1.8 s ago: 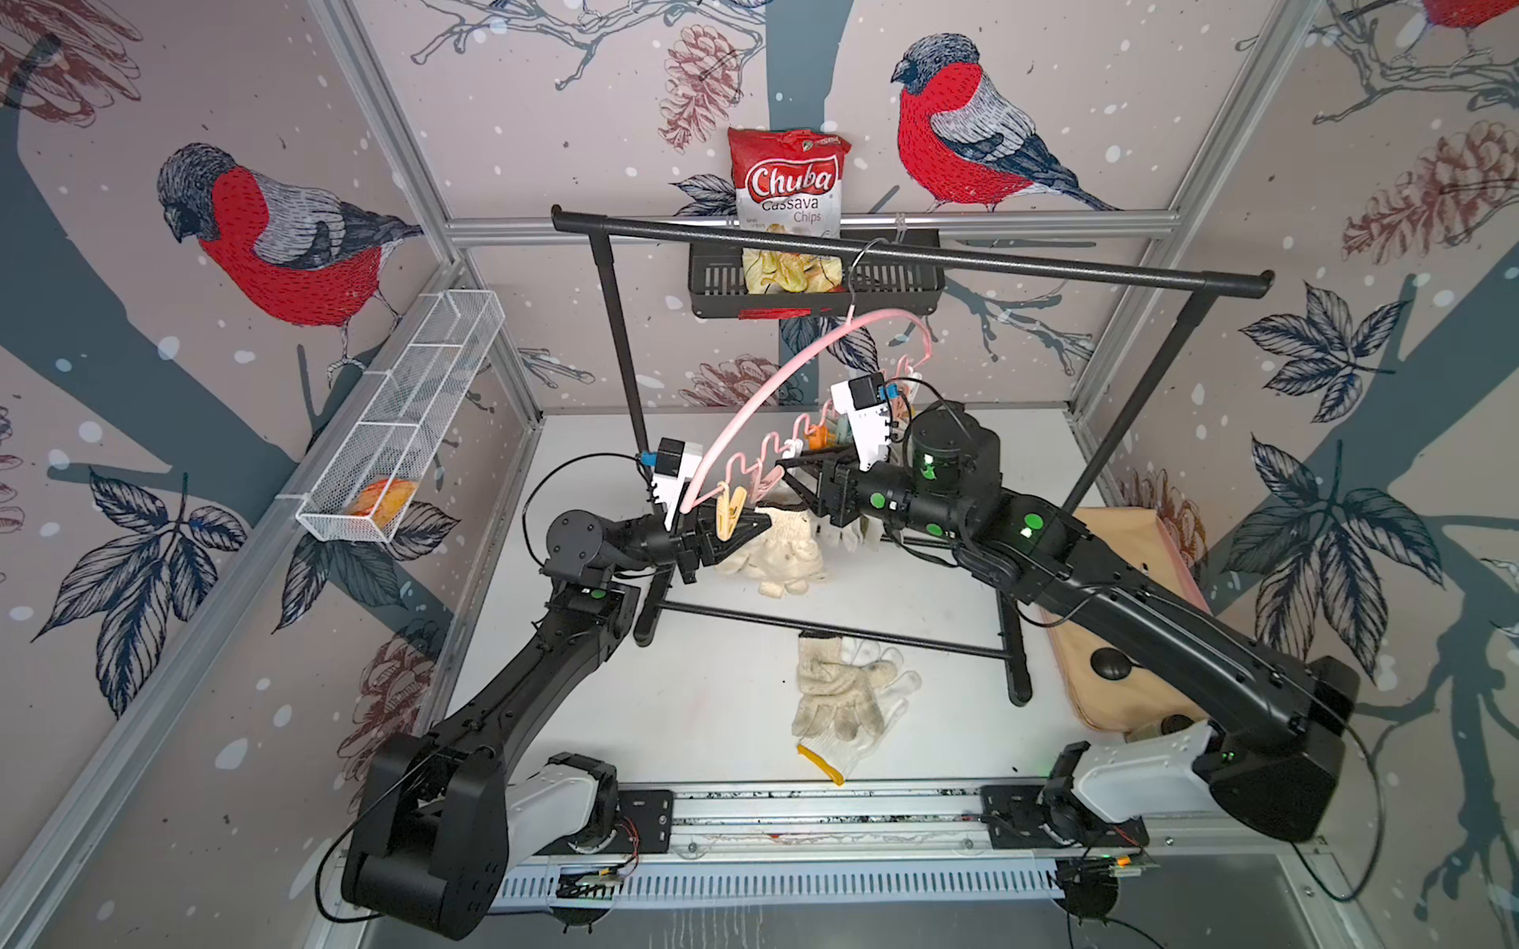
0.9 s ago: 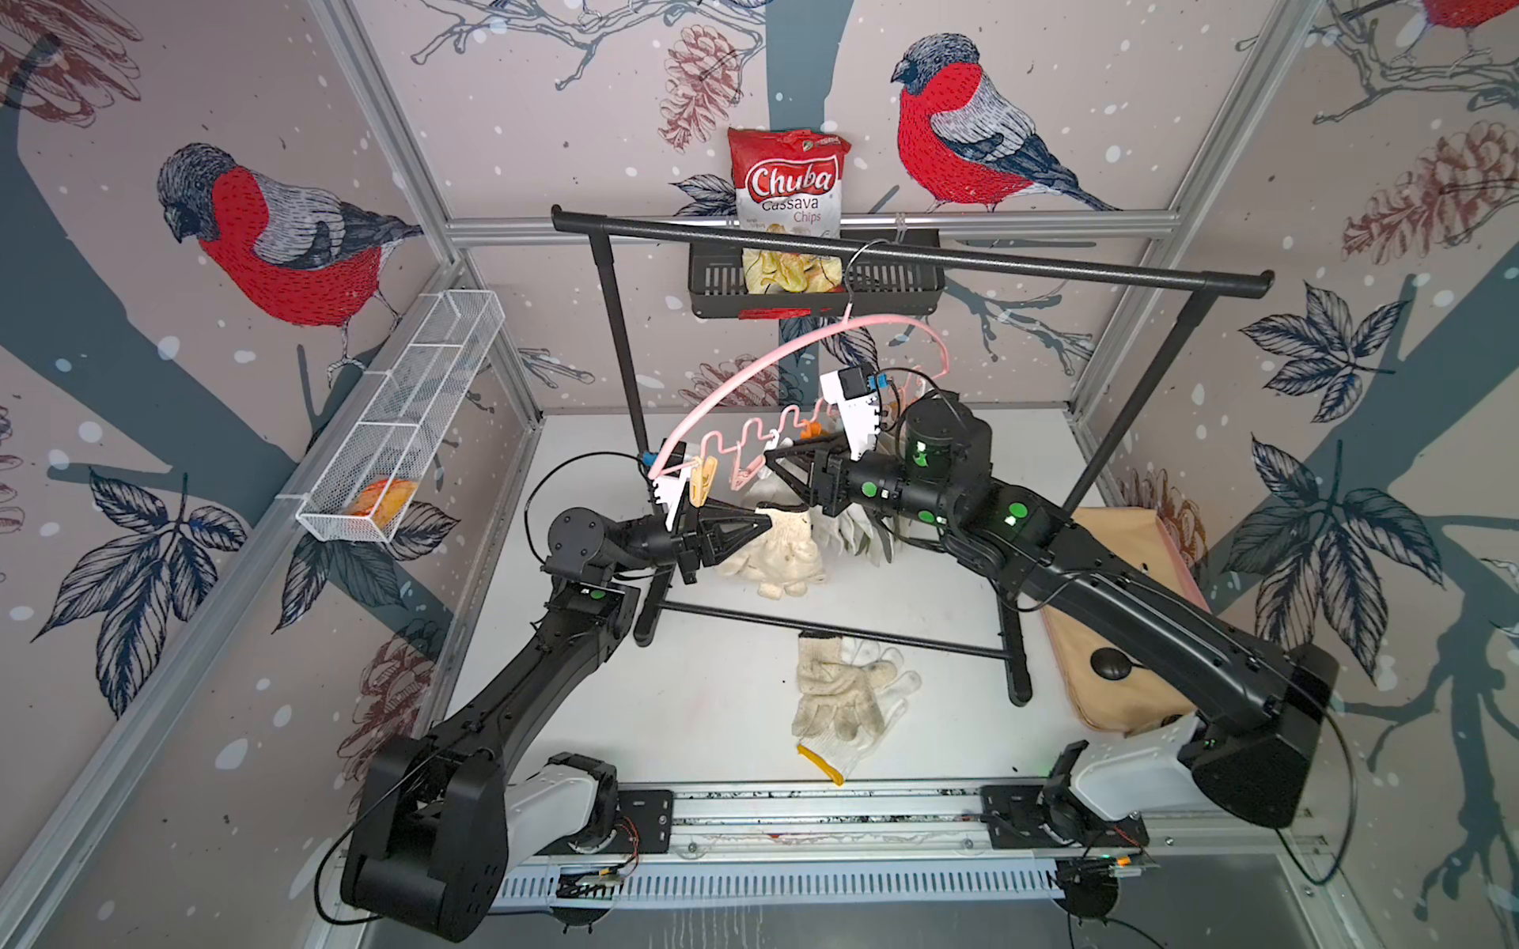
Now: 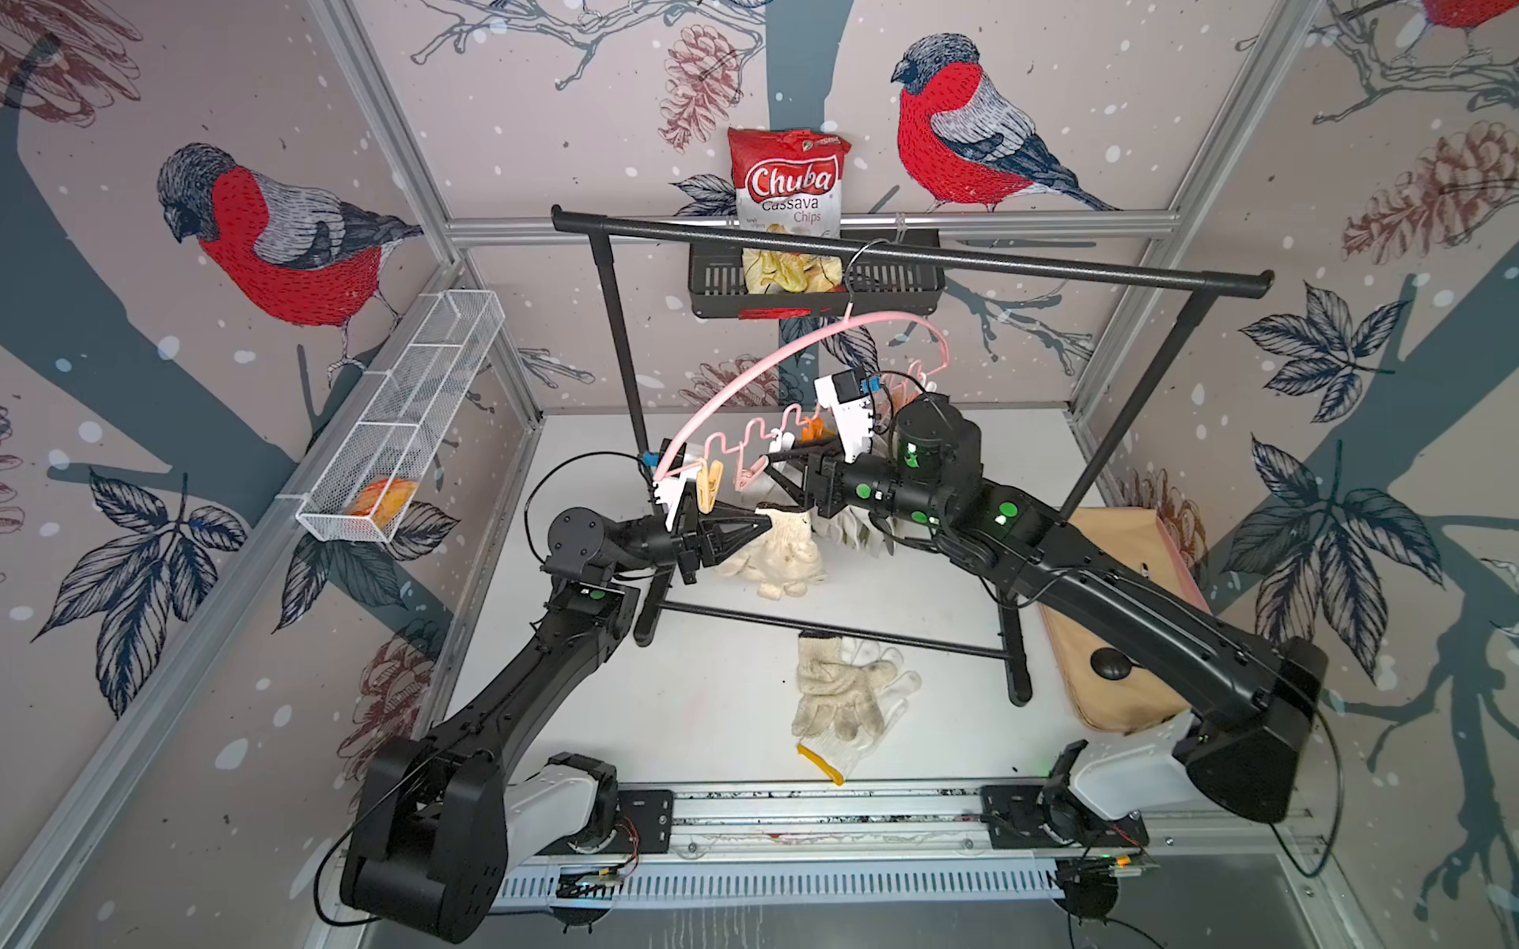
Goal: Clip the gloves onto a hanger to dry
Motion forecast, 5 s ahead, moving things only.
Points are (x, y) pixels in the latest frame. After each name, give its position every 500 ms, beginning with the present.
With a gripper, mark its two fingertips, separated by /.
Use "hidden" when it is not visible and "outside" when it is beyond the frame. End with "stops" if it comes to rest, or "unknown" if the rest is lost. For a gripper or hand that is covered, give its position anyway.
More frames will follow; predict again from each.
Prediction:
cream knit glove: (776, 550) (776, 550) (776, 550) (776, 548) (770, 546) (765, 530) (764, 523) stops
robot's left gripper: (769, 519)/(769, 520) (769, 519)/(769, 520) (769, 519)/(769, 520) (769, 520)/(769, 521) (763, 518)/(763, 519) (756, 502)/(757, 503) (758, 488)/(758, 489) stops

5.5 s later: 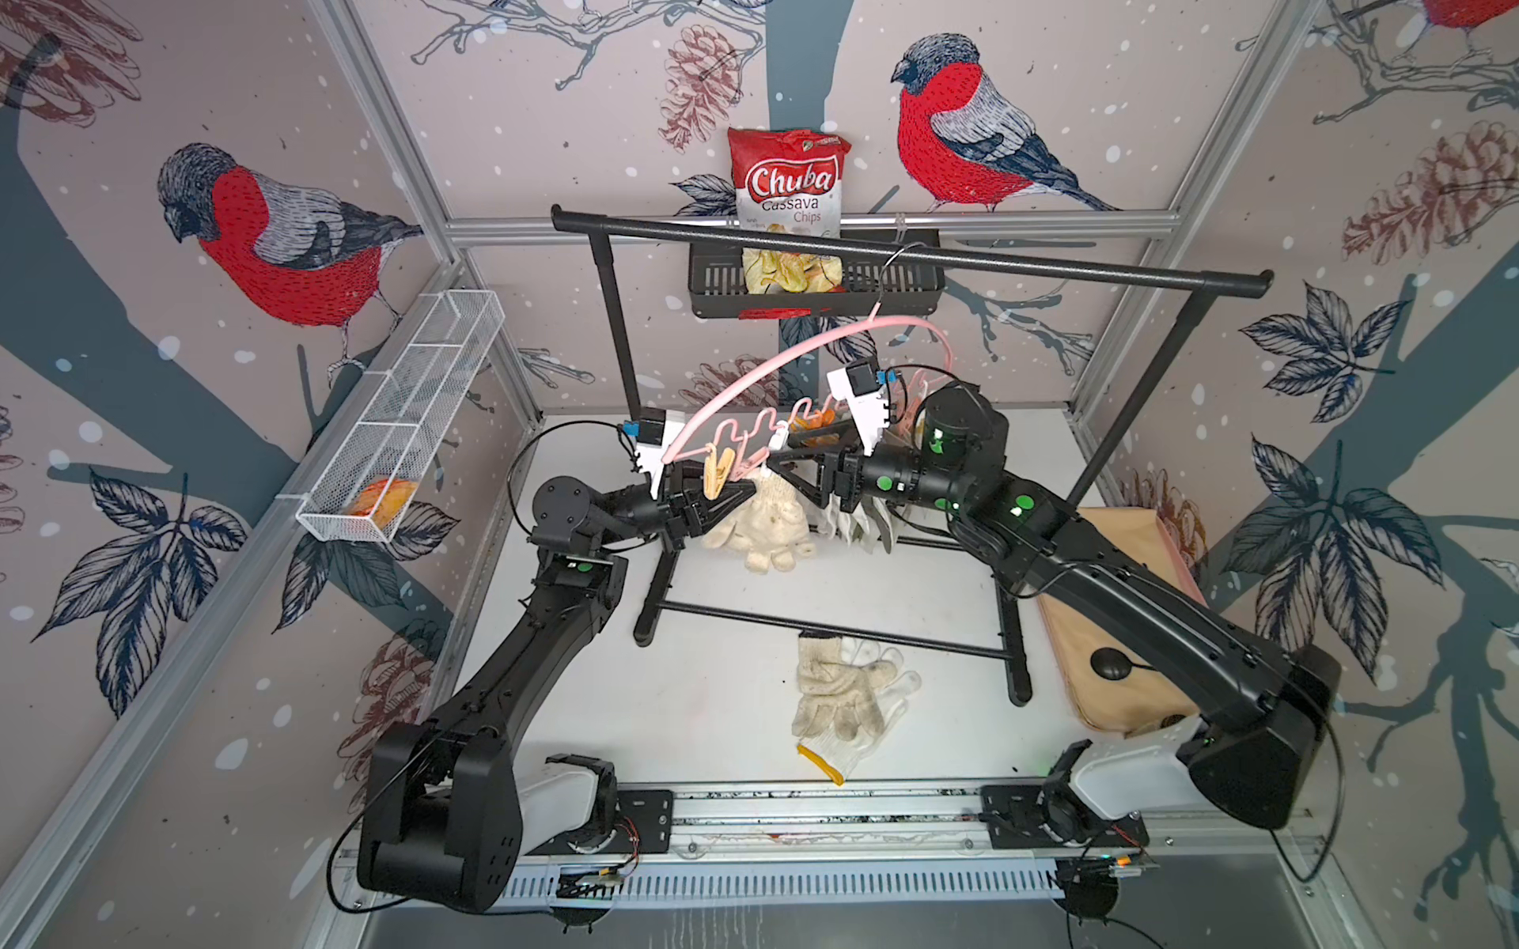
pink clip hanger: (814, 384) (844, 394) (846, 402) (843, 410) (862, 424) (862, 429) (879, 433) (858, 417) (848, 400) stops
cream knit glove: (762, 520) (803, 526) (814, 521) (829, 531) (855, 531) (835, 540) (825, 531) (822, 518) (807, 508) (799, 505) (846, 512)
robot's left gripper: (751, 477)/(753, 486) (719, 466)/(731, 484) (665, 498)/(695, 517) (549, 542)/(626, 559) (622, 567)/(674, 586) (668, 578)/(704, 584) (669, 598)/(702, 583) stops
robot's right gripper: (768, 460)/(788, 441) (795, 471)/(817, 451) (856, 491)/(882, 475) (891, 479)/(923, 475) (909, 551)/(934, 554) (885, 644)/(906, 646) (840, 654)/(861, 653) (823, 657)/(844, 654) (816, 650)/(836, 646) (813, 646)/(821, 644) (809, 628)/(810, 628)

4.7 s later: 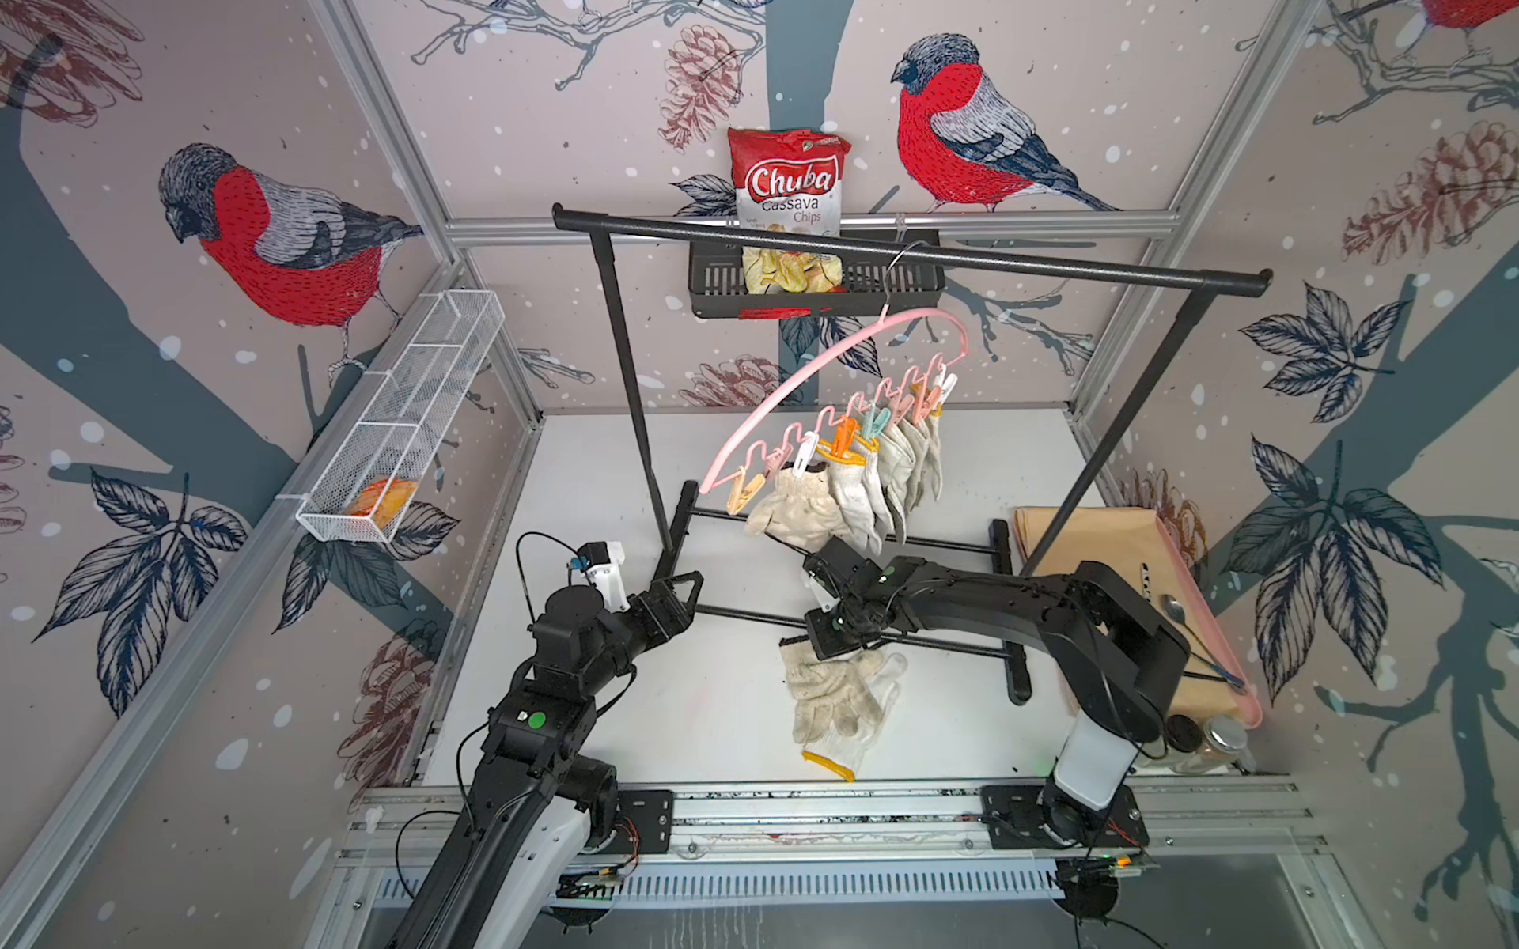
cream knit glove: (800, 505) (873, 514) (926, 505) (900, 515) (870, 525) (818, 517) (832, 532) (819, 522) (818, 521) (825, 525) (835, 533)
cream glove with dark cuff: (828, 688) (838, 664) (850, 628) (846, 645) (834, 666) (812, 692) (839, 681) (836, 623) (817, 613) (800, 621) (785, 619)
robot's left gripper: (666, 595)/(700, 577) (664, 581)/(699, 566) (699, 538)/(732, 562) (717, 531)/(745, 577) (717, 539)/(745, 585) (712, 548)/(742, 590) (706, 540)/(739, 582) (722, 539)/(750, 590) (769, 572)/(790, 625) (776, 565)/(788, 593) (778, 578)/(780, 580)
robot's right gripper: (814, 646)/(817, 645) (822, 627)/(823, 627) (870, 592)/(871, 591) (849, 609)/(851, 608) (831, 631)/(832, 630) (792, 678)/(793, 677) (839, 659)/(839, 658) (861, 573)/(862, 572) (826, 574)/(827, 573) (811, 587)/(812, 586) (810, 584)/(817, 573)

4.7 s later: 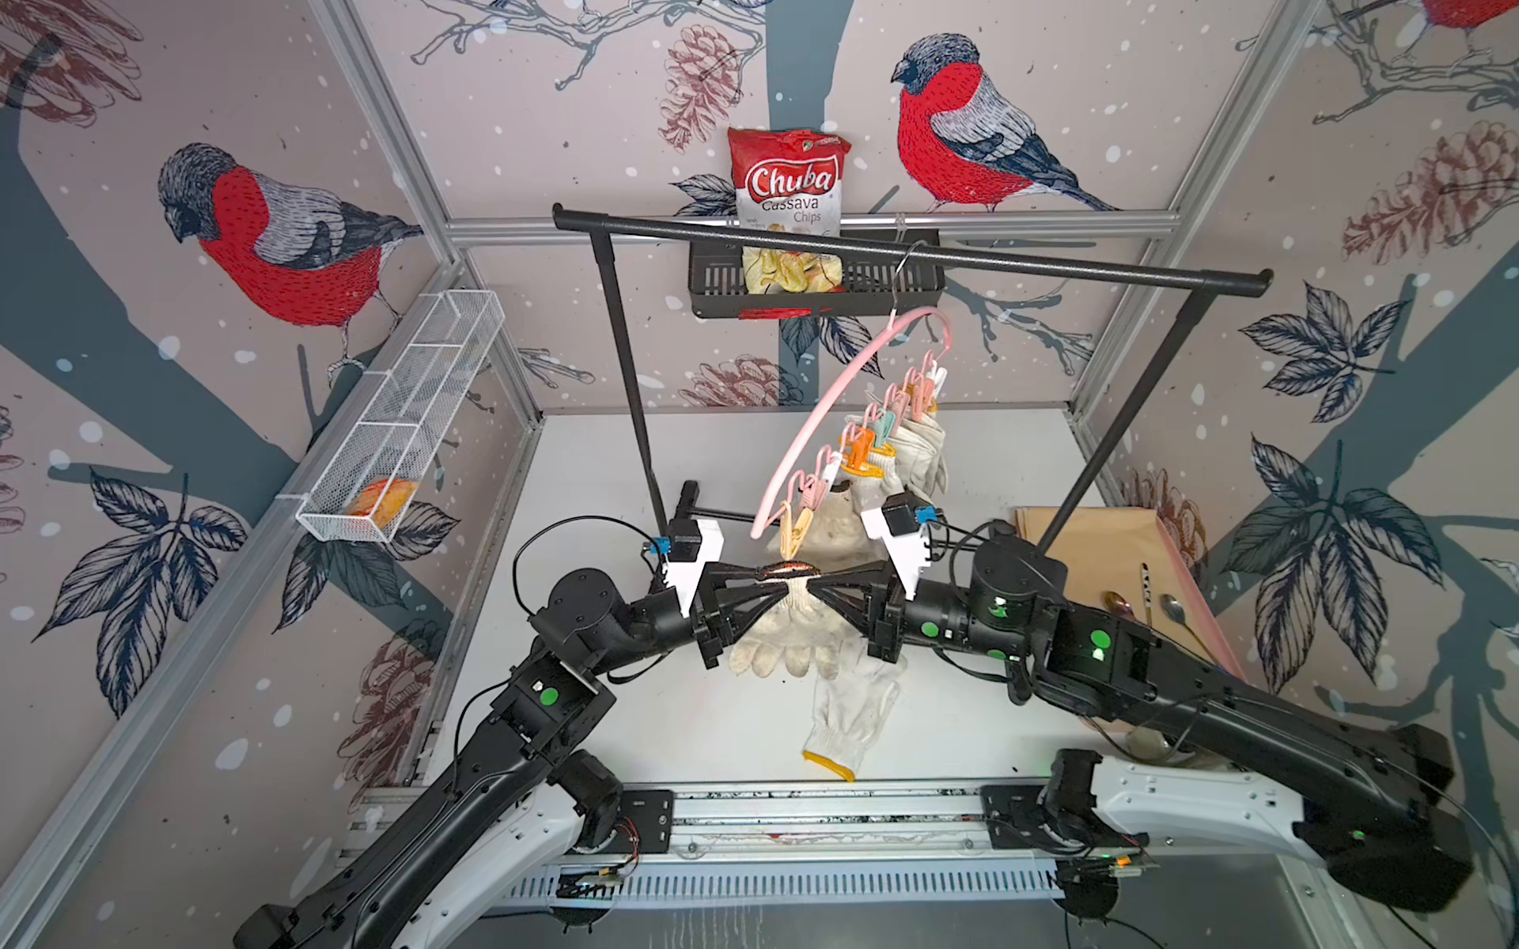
cream glove with dark cuff: (793, 624) (779, 615) (771, 607) (770, 601) (769, 595) (764, 593) (731, 576) (708, 561) (724, 554) (738, 548) (746, 543)
robot's left gripper: (781, 575)/(786, 587) (774, 574)/(775, 577) (766, 559)/(767, 560) (763, 555)/(764, 556) (763, 555)/(764, 556) (761, 555)/(763, 557) (751, 550)/(752, 552) (699, 515)/(701, 516) (725, 501)/(727, 502) (735, 495)/(737, 497) (738, 494)/(740, 495)
robot's right gripper: (810, 585)/(811, 584) (827, 569)/(838, 555) (836, 514)/(849, 505) (810, 505)/(824, 496) (802, 498)/(818, 488) (790, 495)/(808, 483) (790, 488)/(809, 476) (796, 496)/(816, 484) (791, 493)/(812, 483) (786, 483)/(807, 474) (777, 481)/(798, 472)

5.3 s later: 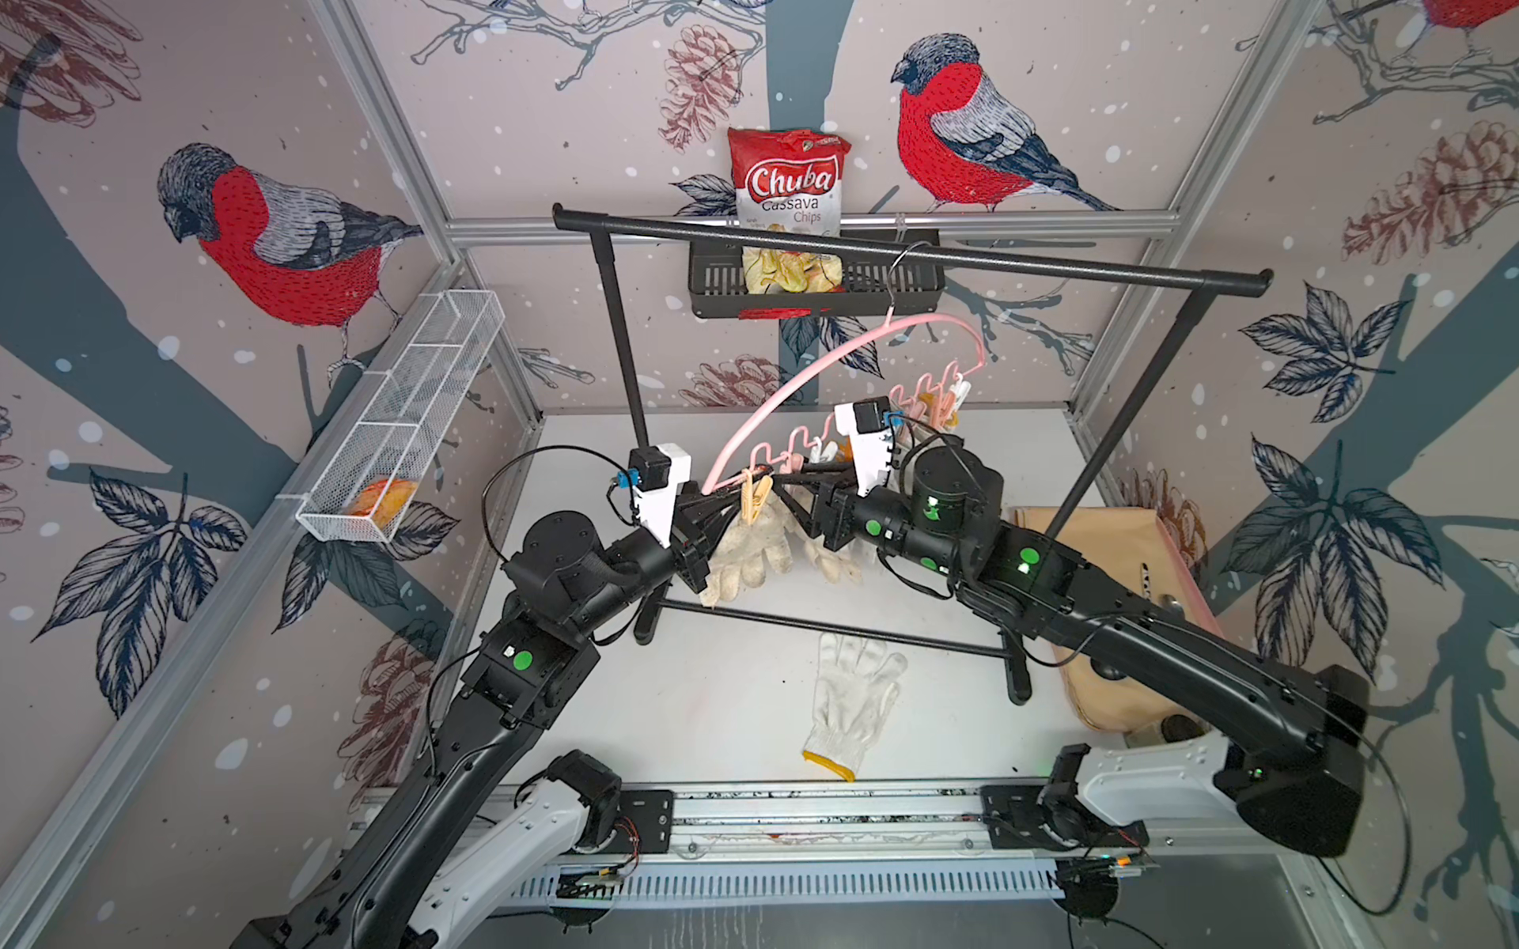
pink clip hanger: (847, 391) (847, 391) (849, 391) (856, 391) (867, 395) (877, 399) (882, 399) stops
cream knit glove: (819, 531) (821, 518) (822, 521) (830, 529) (846, 528) stops
cream glove with dark cuff: (748, 543) (747, 544) (745, 548) (752, 556) (768, 570) (783, 581) (789, 576) (790, 570) stops
robot's left gripper: (741, 493)/(743, 494) (740, 493)/(742, 494) (737, 493)/(739, 495) (752, 527)/(753, 528) (781, 547)/(782, 549) (795, 539)/(796, 540) (803, 531)/(804, 532) (807, 520)/(807, 521) stops
robot's right gripper: (774, 479)/(794, 470) (768, 468)/(789, 459) (766, 464)/(781, 457) (773, 462)/(784, 456) (790, 469)/(798, 463) (796, 480)/(802, 474) stops

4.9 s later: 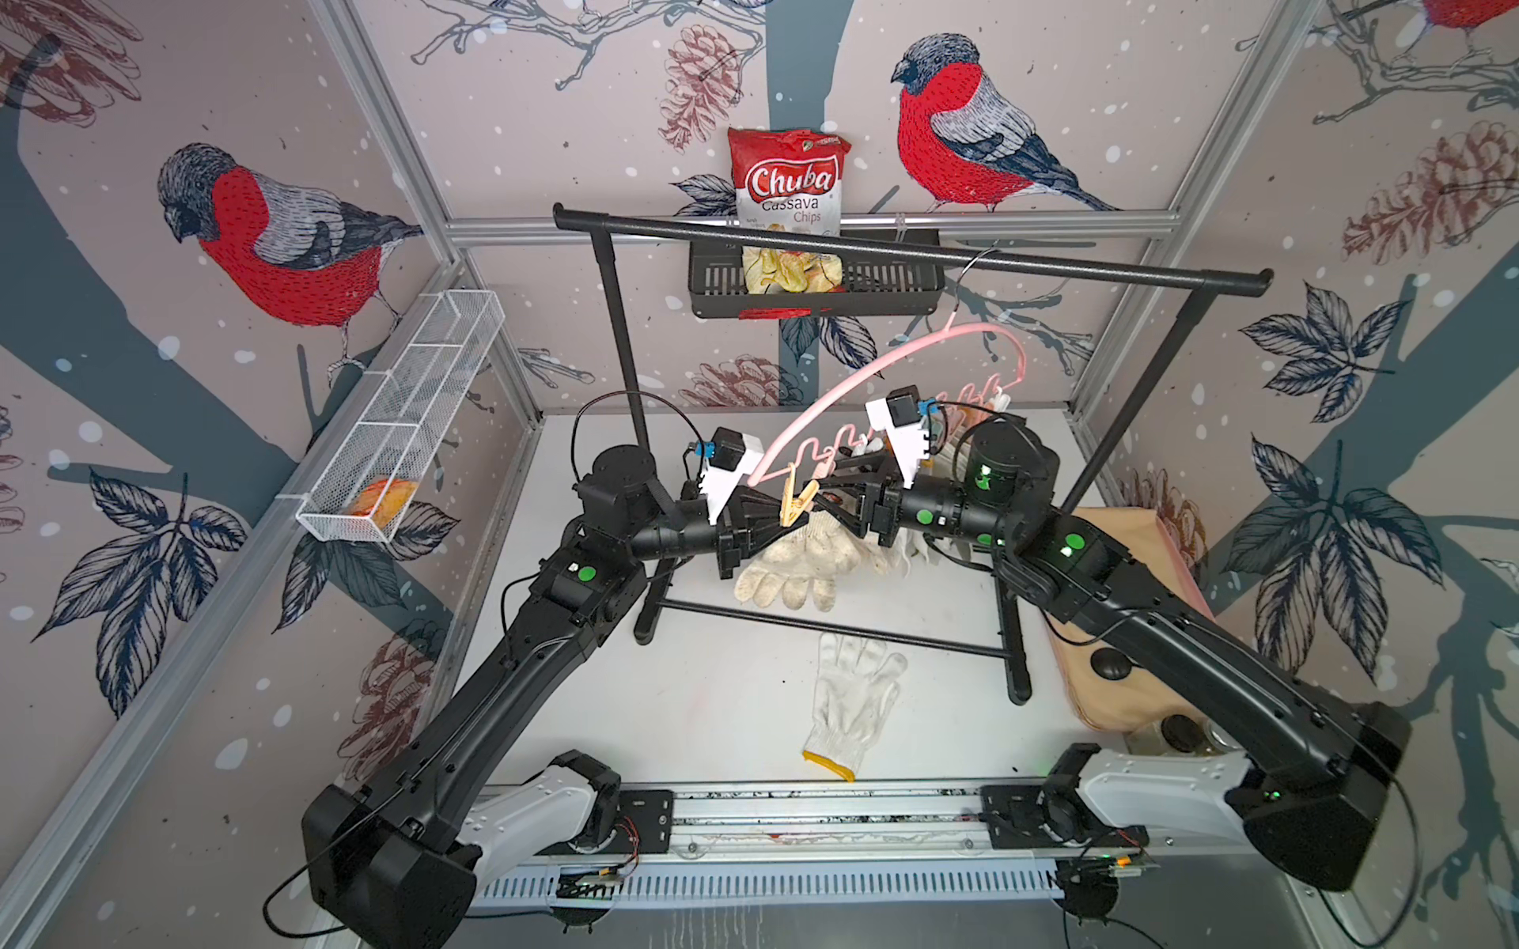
pink clip hanger: (890, 399) (897, 396) (912, 398) (915, 403) (917, 409) (919, 413) (921, 418) (931, 423) (933, 427) (938, 434) (949, 437)
cream knit glove: (850, 527) (847, 527) (866, 527) (877, 531) (887, 533) (895, 536) (900, 541) (899, 541) (885, 543) (885, 546) (897, 550)
cream glove with dark cuff: (788, 560) (793, 562) (818, 561) (830, 560) (839, 565) (851, 572) (857, 581) (869, 582) (871, 595) (883, 603) (897, 603)
robot's left gripper: (805, 513)/(807, 517) (798, 496)/(808, 520) (767, 483)/(792, 520) (710, 486)/(754, 527) (722, 555)/(752, 609) (741, 608)/(749, 668) (750, 626)/(753, 684) (751, 624)/(756, 682) (750, 619)/(758, 676) (748, 616)/(756, 673) (752, 592)/(772, 649)
robot's right gripper: (806, 486)/(819, 470) (814, 477)/(831, 458) (830, 475)/(850, 457) (895, 496)/(915, 481) (920, 598)/(934, 596) (851, 700)/(862, 680) (830, 770)/(828, 733) (880, 772)/(869, 735) (860, 764)/(851, 731) (844, 740)/(844, 739) (824, 695)/(824, 693)

